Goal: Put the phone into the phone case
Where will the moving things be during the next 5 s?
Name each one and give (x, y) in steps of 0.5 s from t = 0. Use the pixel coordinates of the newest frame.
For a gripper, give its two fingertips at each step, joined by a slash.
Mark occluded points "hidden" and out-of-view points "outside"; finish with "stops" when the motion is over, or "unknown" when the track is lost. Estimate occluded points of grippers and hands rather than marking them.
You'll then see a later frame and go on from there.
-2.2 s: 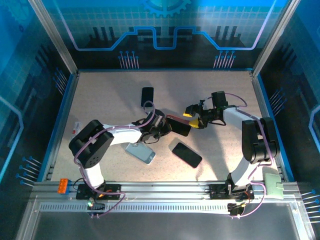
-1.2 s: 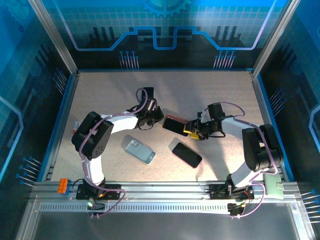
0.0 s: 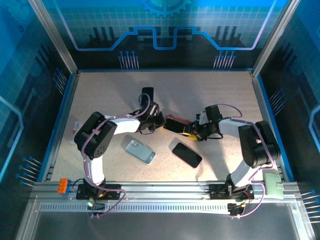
black phone: (177, 127) (177, 127) (178, 126) (179, 124) (180, 121) (179, 121) (178, 120) stops
robot's left gripper: (164, 122)/(164, 122) (164, 123)/(164, 123) (164, 122)/(164, 122) (164, 122)/(164, 122) (162, 121)/(163, 120) (163, 115)/(164, 115) (162, 117)/(163, 117) stops
robot's right gripper: (184, 133)/(189, 136) (185, 134)/(188, 136) (186, 132)/(188, 133) (188, 129)/(188, 130) (189, 126)/(189, 126) (189, 126)/(189, 126) (188, 126)/(188, 126) (186, 126)/(186, 127) (184, 125)/(188, 128) (184, 120)/(191, 126) (189, 125)/(189, 125)

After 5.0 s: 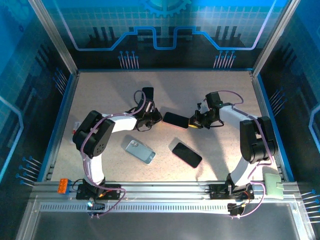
robot's left gripper: (160, 118)/(161, 118) (166, 115)/(167, 115) (166, 118)/(166, 118) stops
robot's right gripper: (189, 125)/(189, 125) (188, 126)/(188, 126) (186, 129)/(186, 129) (185, 129)/(185, 130) (183, 132)/(183, 133) (183, 131)/(184, 131) (185, 123)/(185, 123) (186, 127)/(186, 127) (185, 130)/(186, 130) (185, 130)/(185, 130) (186, 120)/(186, 120)

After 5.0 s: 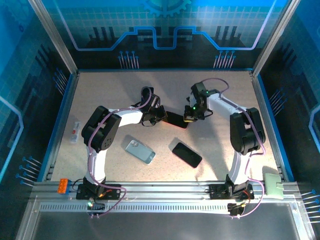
black phone: (175, 120) (175, 120) (175, 120) (175, 121) (175, 121) (175, 121) (174, 121) (172, 121) (170, 121) (171, 121) (169, 112)
red phone case: (175, 121) (175, 121) (175, 121) (175, 121) (175, 121) (175, 121) (174, 121) (172, 121) (170, 121) (171, 121) (169, 112)
robot's left gripper: (165, 117)/(165, 117) (165, 117)/(165, 117) (165, 117)/(165, 117) (165, 117)/(165, 117) (166, 117)/(166, 117) (165, 117)/(165, 117) (166, 113)/(166, 113) (159, 112)/(159, 112) (158, 123)/(158, 123) (163, 121)/(163, 121) (161, 112)/(161, 112)
robot's right gripper: (186, 121)/(186, 121) (188, 119)/(188, 119) (188, 120)/(189, 120) (188, 122)/(188, 122) (188, 125)/(188, 125) (187, 126)/(188, 126) (185, 124)/(185, 124) (176, 128)/(176, 128) (175, 135)/(175, 135) (174, 136)/(175, 136) (171, 123)/(172, 123)

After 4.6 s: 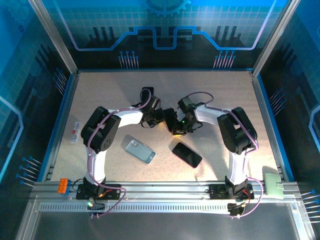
black phone: (171, 121) (169, 109) (166, 108) (163, 102) (161, 98) stops
red phone case: (171, 121) (169, 110) (166, 108) (163, 103) (161, 98) stops
robot's left gripper: (163, 120)/(163, 120) (160, 110)/(160, 110) (154, 109)/(154, 109) (151, 111)/(151, 111) (149, 113)/(149, 113) (147, 114)/(147, 113) (145, 130)/(146, 130) (142, 146)/(144, 145) (142, 148)/(144, 147) (143, 147)/(146, 146) (144, 147)/(147, 146)
robot's right gripper: (174, 135)/(174, 135) (171, 119)/(171, 119) (169, 117)/(169, 117) (164, 110)/(164, 110) (160, 105)/(160, 105) (161, 107)/(162, 107) (178, 126)/(185, 125) (188, 150)/(204, 147) (186, 156)/(201, 152) (178, 162)/(194, 158) (178, 161)/(193, 154)

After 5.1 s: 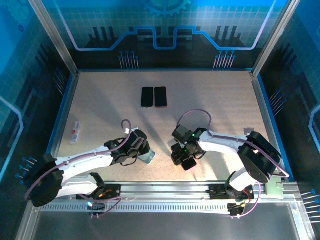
black phone with pink edge: (184, 157) (185, 156) (185, 156) (183, 156) (181, 153) (180, 151) (179, 150) (179, 149) (176, 144) (169, 130) (170, 122)
robot's left gripper: (144, 147)/(147, 146) (145, 146)/(147, 145) (145, 146)/(147, 146) (147, 147)/(151, 146) (153, 143)/(159, 142) (164, 143)/(170, 141) (167, 143)/(172, 141) (172, 140)/(173, 140) (170, 137)/(171, 137) (160, 122)/(160, 122) (161, 117)/(161, 116)
robot's right gripper: (178, 161)/(193, 153) (180, 160)/(193, 153) (180, 160)/(190, 154) (180, 159)/(190, 153) (177, 156)/(187, 150) (176, 155)/(185, 150) (174, 153)/(183, 148) (175, 152)/(183, 148) (175, 147)/(187, 144) (178, 138)/(189, 139) (176, 128)/(182, 132)

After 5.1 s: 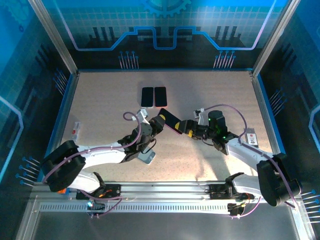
black phone with pink edge: (171, 121) (173, 120) (172, 118) (174, 123) (176, 128) (179, 132) (184, 135) (184, 140) (175, 143) (167, 141) (161, 141)
light blue phone case: (140, 151) (140, 151) (140, 151) (140, 151) (141, 151) (144, 151) (152, 148) (159, 146) stops
robot's left gripper: (162, 117)/(162, 117) (163, 116)/(164, 116) (159, 116)/(161, 115) (151, 121)/(155, 118) (142, 139)/(142, 138) (147, 155)/(147, 155) (162, 149)/(162, 149) (163, 137)/(163, 137) (136, 142)/(136, 142) (138, 144)/(138, 143) (140, 143)/(140, 143)
robot's right gripper: (176, 126)/(182, 130) (177, 124)/(180, 127) (179, 121)/(180, 122) (181, 126)/(182, 126) (183, 131)/(184, 131) (185, 135)/(186, 135) (192, 136)/(192, 136) (194, 140)/(195, 140) (181, 145)/(181, 146) (172, 144)/(173, 144) (165, 143)/(166, 143)

